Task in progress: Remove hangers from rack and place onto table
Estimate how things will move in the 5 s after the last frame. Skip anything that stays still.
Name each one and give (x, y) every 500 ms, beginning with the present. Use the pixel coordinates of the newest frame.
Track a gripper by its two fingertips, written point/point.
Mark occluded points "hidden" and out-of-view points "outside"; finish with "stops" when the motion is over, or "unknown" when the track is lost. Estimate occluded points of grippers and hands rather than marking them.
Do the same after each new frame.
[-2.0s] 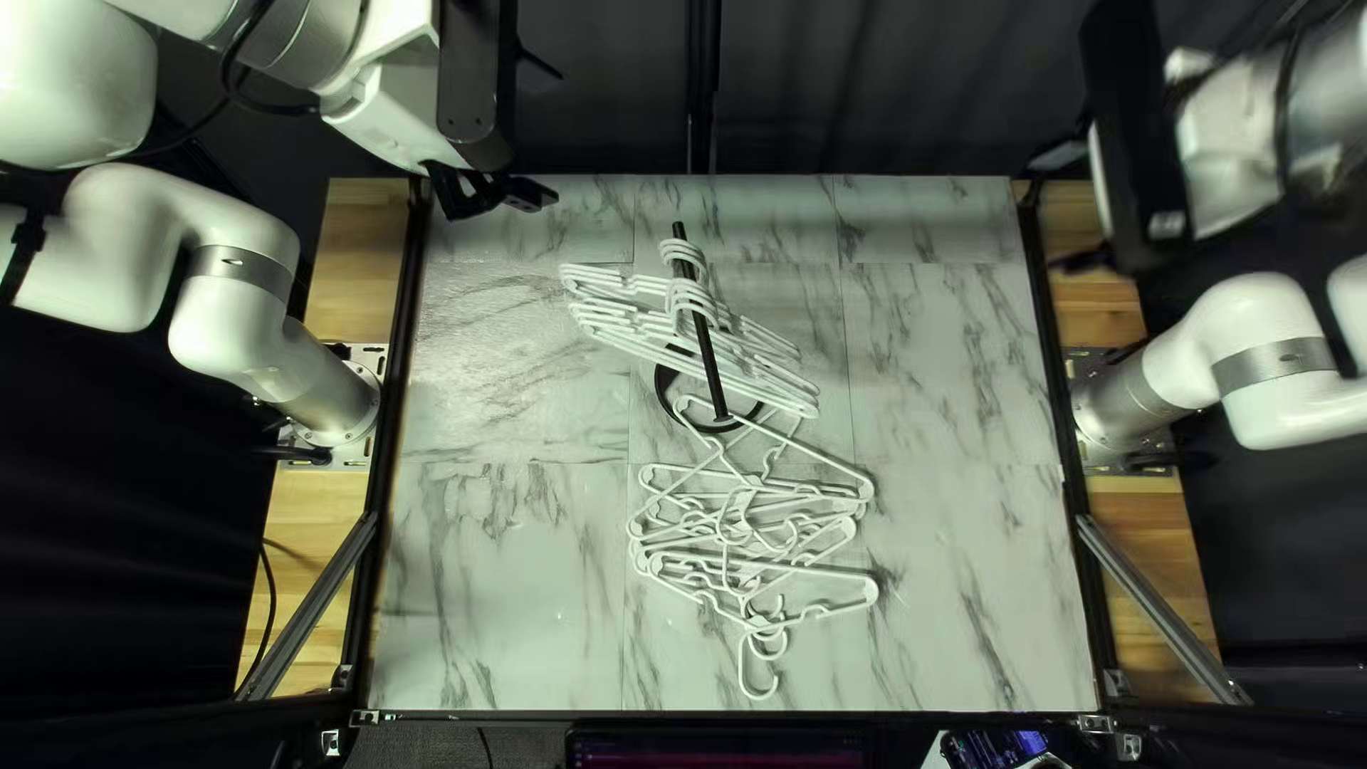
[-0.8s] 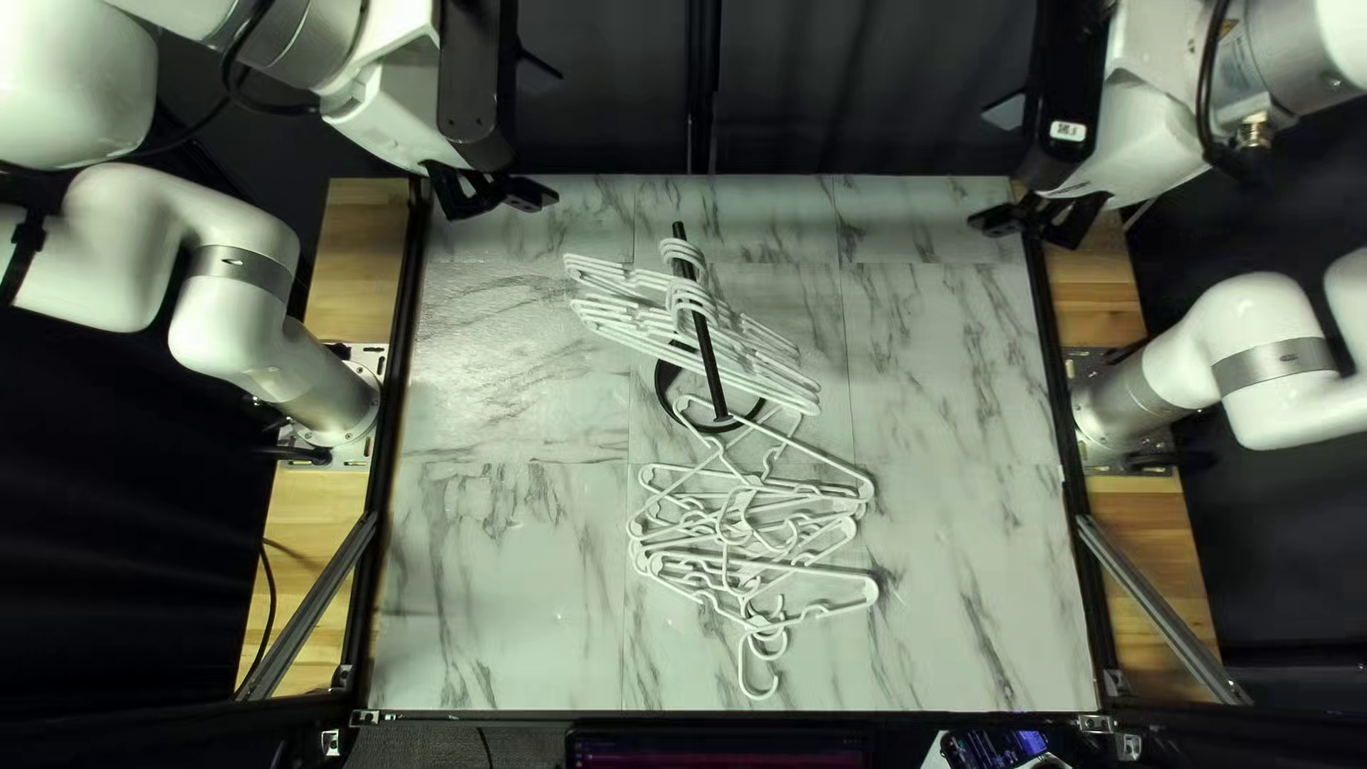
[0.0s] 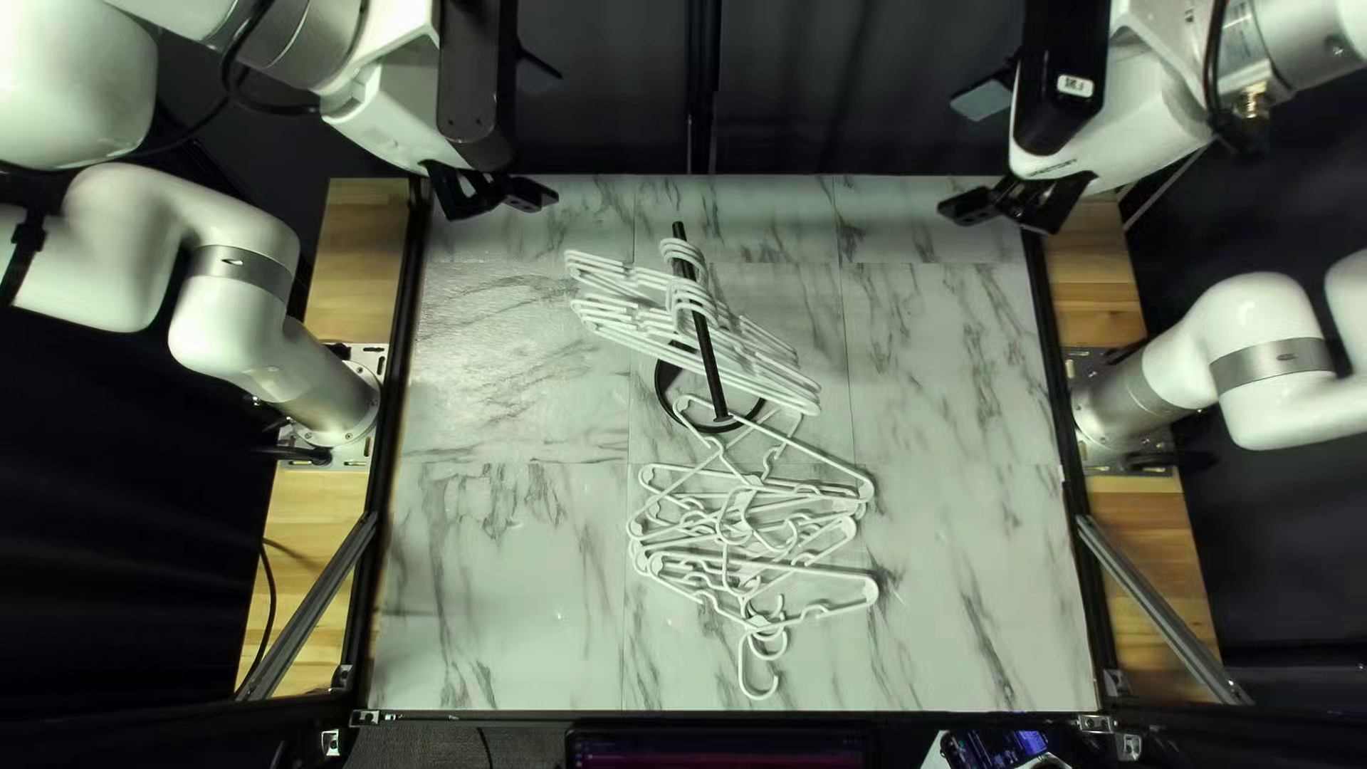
left gripper: (538, 207)/(557, 197) (538, 208)/(557, 197) (536, 231)/(555, 220) (554, 414)/(573, 322) (571, 409)/(585, 320) (589, 404)/(597, 317) (607, 399)/(611, 314) (611, 395)/(615, 310) (613, 399)/(615, 311) (611, 391)/(618, 305) (613, 382)/(624, 301)

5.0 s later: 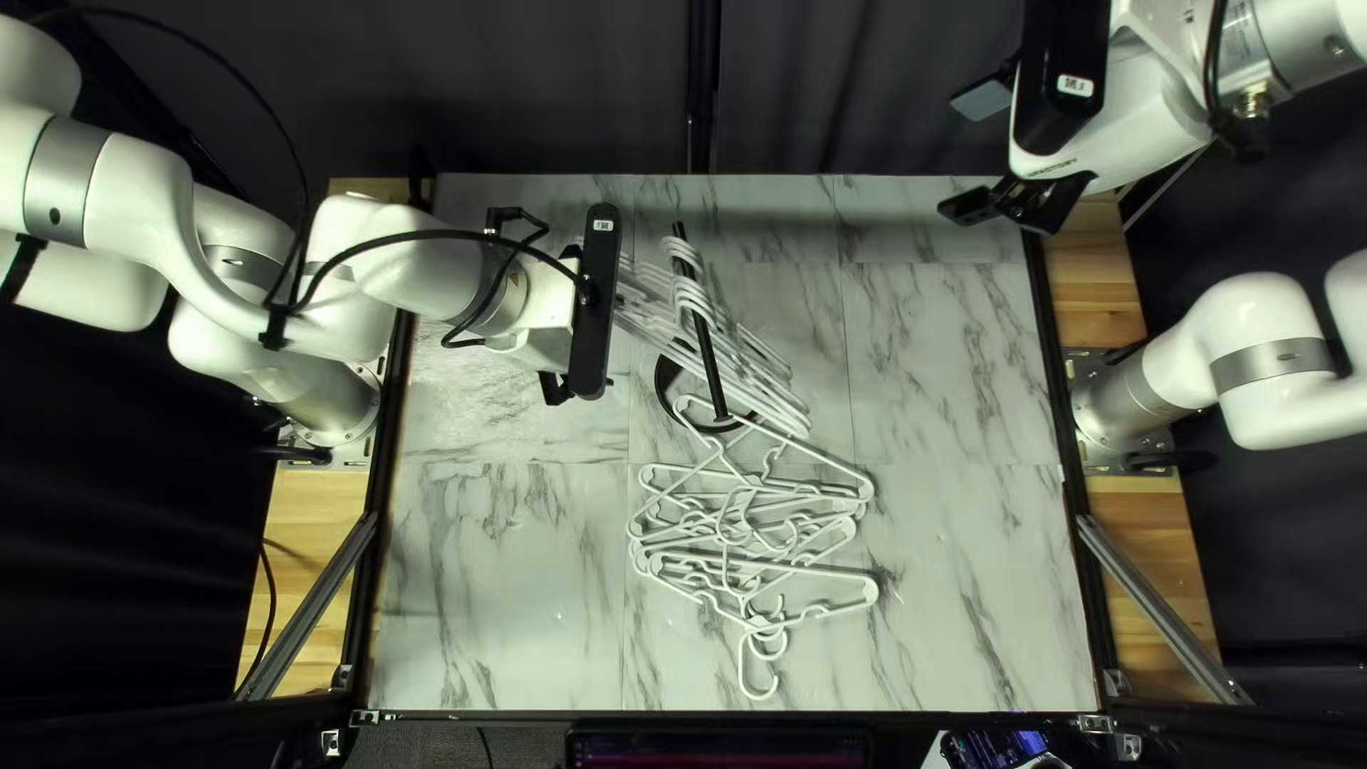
white plastic hanger: (703, 361) (705, 363) (701, 360) (701, 357) (699, 357) (698, 357) (698, 357) (700, 358) (707, 373) (717, 412) (727, 452)
left gripper: (613, 382)/(624, 301) (615, 383)/(625, 302) (601, 401)/(614, 319) (604, 387)/(618, 304) (604, 388)/(622, 303) (601, 392)/(621, 308) (600, 391)/(619, 308) (602, 389)/(620, 314) (609, 383)/(621, 339) (610, 415)/(617, 383) (610, 446)/(613, 426)

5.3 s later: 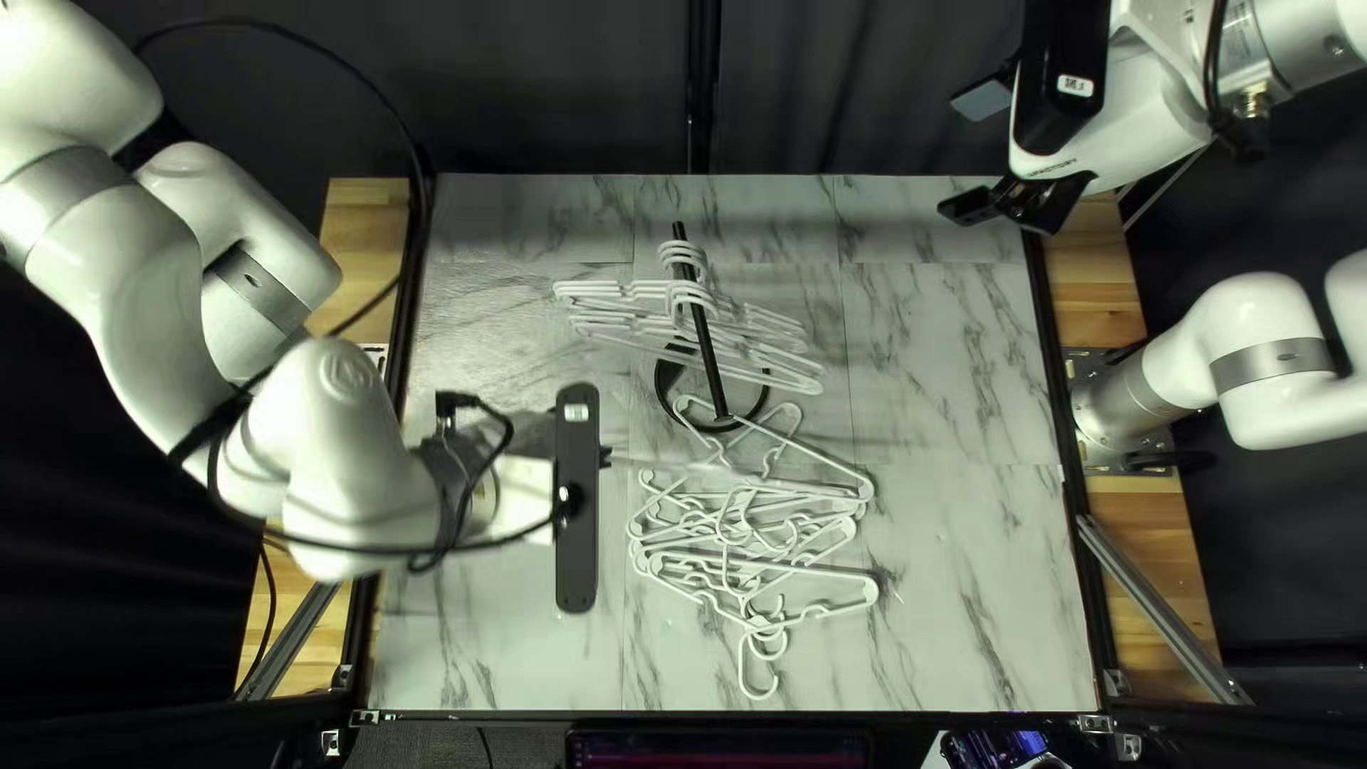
white plastic hanger: (733, 474) (729, 496) (726, 508) (734, 513) (743, 526) (746, 528) (748, 522) (749, 515) (750, 507) (750, 497) (748, 485)
left gripper: (611, 464)/(611, 451) (604, 509)/(602, 497) (600, 536)/(596, 525) (616, 536)/(612, 525) (634, 544)/(631, 532) (642, 542)/(639, 529) (647, 530)/(644, 516) (651, 518)/(649, 503) (655, 519)/(653, 495) (658, 530)/(655, 492) (658, 545)/(652, 495)

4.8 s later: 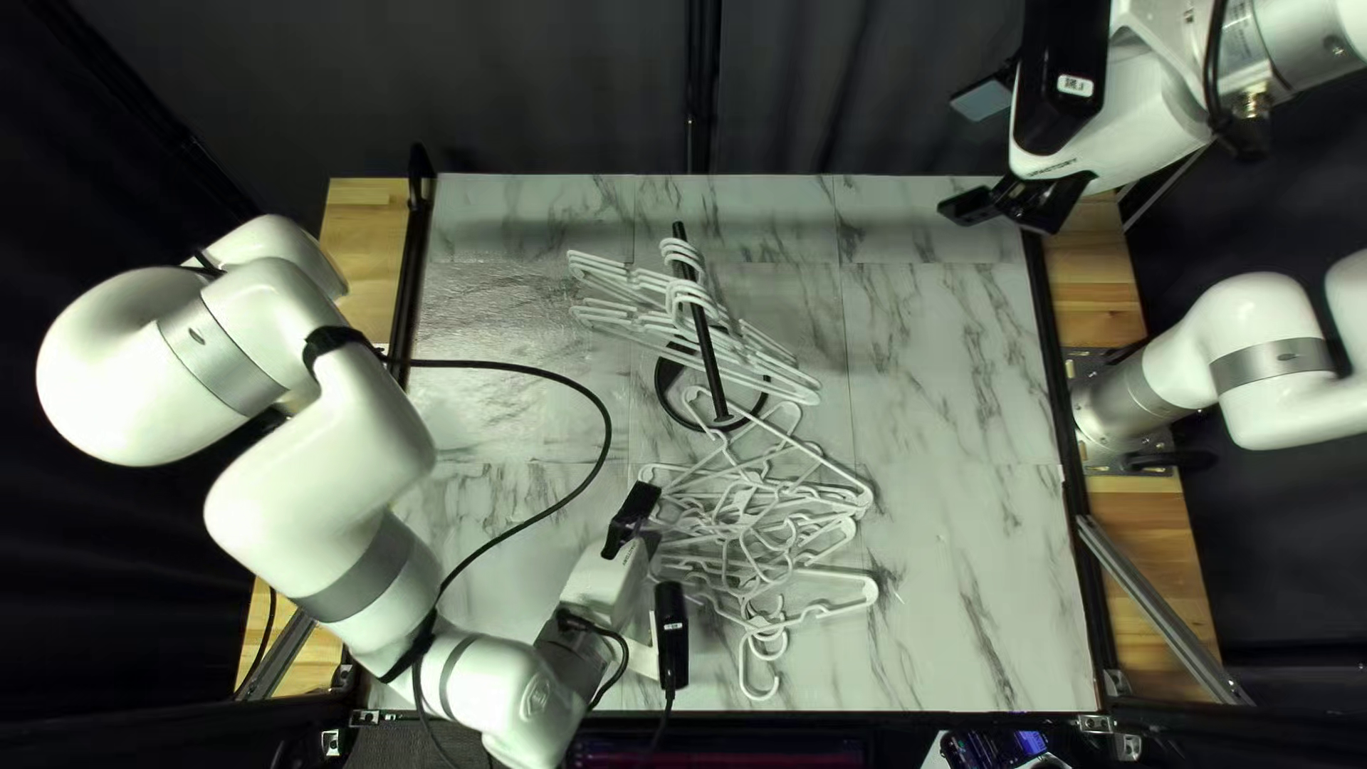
white plastic hanger: (750, 491) (746, 475) (741, 472) (741, 469) (746, 460) stops
left gripper: (660, 536)/(656, 489) (656, 559)/(647, 504) (654, 572)/(647, 506) (657, 577)/(652, 503) (646, 560)/(642, 477) (636, 454)/(637, 352) (623, 373)/(629, 259) (598, 330)/(607, 221) (543, 273)/(557, 204) (488, 215)/(507, 188) (453, 190)/(473, 177)

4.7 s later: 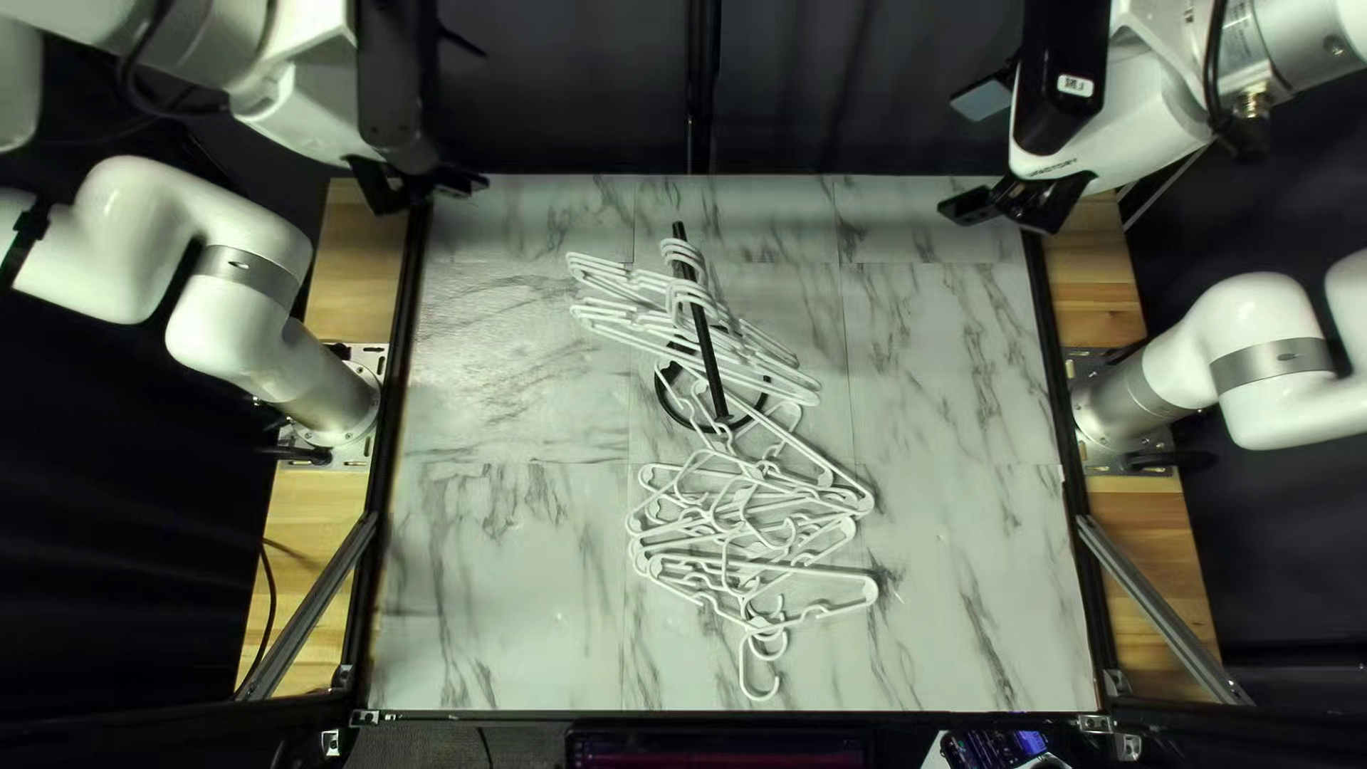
left gripper: (468, 194)/(489, 182) (444, 187)/(465, 174) (421, 179)/(440, 167) stops
right gripper: (959, 224)/(938, 207) (959, 224)/(938, 207) (959, 224)/(938, 207) (959, 224)/(938, 207) (957, 231)/(936, 214) (869, 357)/(884, 294) (808, 426)/(840, 345) (769, 451)/(805, 371) (763, 446)/(797, 367) (759, 448)/(792, 372) (768, 425)/(784, 390)

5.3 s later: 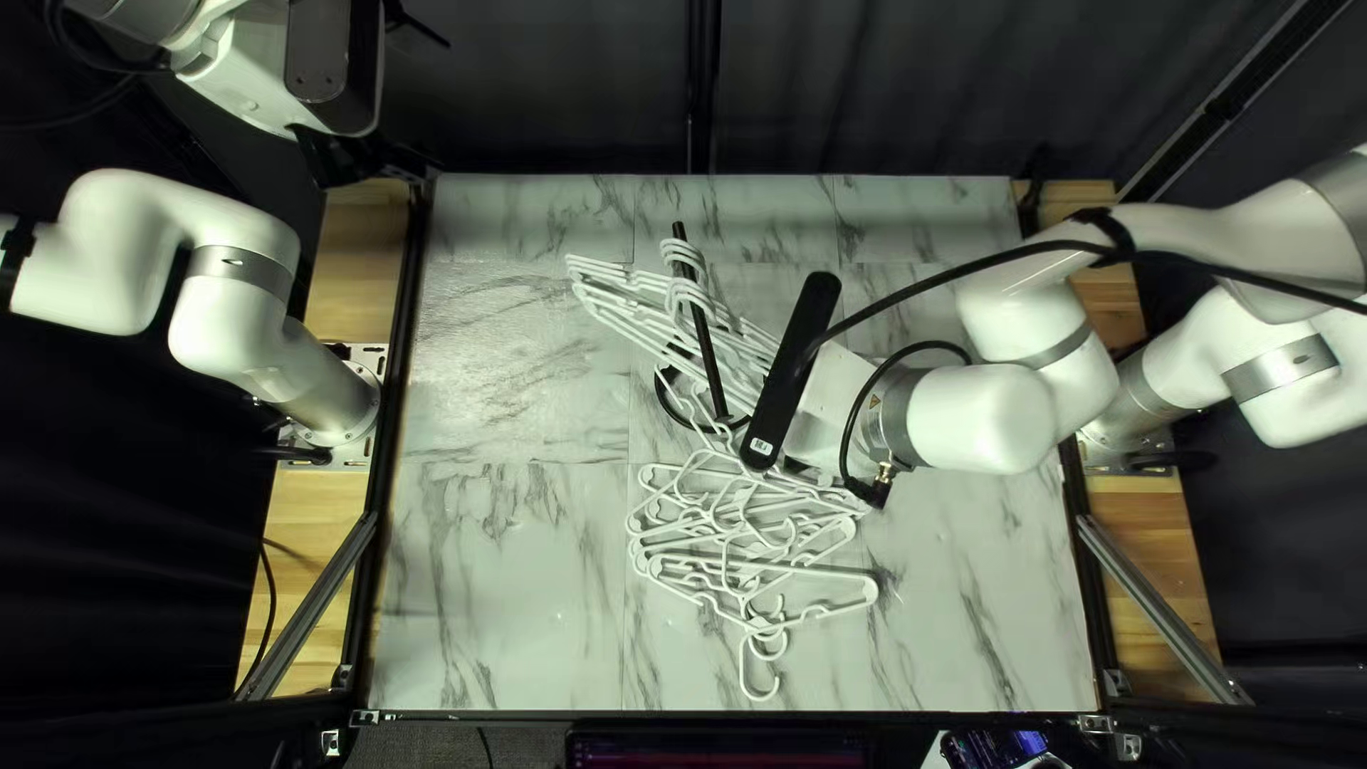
white plastic hanger: (688, 342) (678, 356) (675, 419) (691, 510) (698, 542) (698, 536) (704, 540) (727, 530) (739, 543) (738, 525) (737, 508)
right gripper: (773, 412)/(780, 399) (781, 403)/(786, 392) (788, 453)/(791, 443) (805, 531)/(807, 516) (812, 558)/(814, 542) (799, 562)/(804, 549) (801, 564)/(807, 551) (815, 550)/(816, 537) (827, 545)/(829, 530) (832, 528)/(834, 513) (837, 511)/(839, 496)

